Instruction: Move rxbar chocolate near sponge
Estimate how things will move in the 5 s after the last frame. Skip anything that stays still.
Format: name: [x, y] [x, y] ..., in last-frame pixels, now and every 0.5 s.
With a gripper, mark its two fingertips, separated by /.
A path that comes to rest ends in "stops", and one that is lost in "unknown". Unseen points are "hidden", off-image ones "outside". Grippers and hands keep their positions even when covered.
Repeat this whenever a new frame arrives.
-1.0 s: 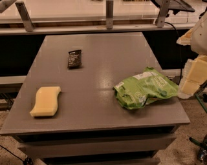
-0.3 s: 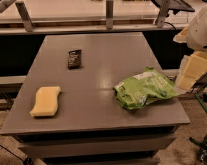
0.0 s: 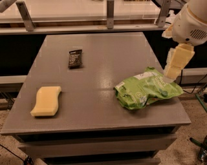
robot gripper with yellow fingers: [168, 81]/[162, 35] [152, 67]/[148, 25] [141, 65]/[137, 25] [108, 57]/[102, 21] [83, 53]/[76, 19] [81, 55]/[76, 22] [79, 58]/[76, 27] [78, 62]/[75, 34] [76, 67]/[73, 41] [75, 67]/[73, 47] [75, 66]/[73, 50]

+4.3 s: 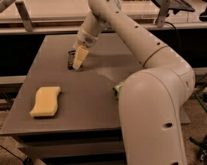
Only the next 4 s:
black rxbar chocolate bar: [75, 59] [74, 59] [74, 59] [73, 59] [69, 62] [67, 68] [67, 74] [68, 80] [69, 84]
robot gripper with yellow fingers: [76, 68]/[73, 46] [75, 67]/[73, 49] [74, 66]/[72, 52] [72, 62]/[71, 54] [68, 63]/[67, 58] [66, 68]/[65, 63] [68, 76]/[66, 70] [70, 84]/[65, 72] [74, 94]/[61, 63]

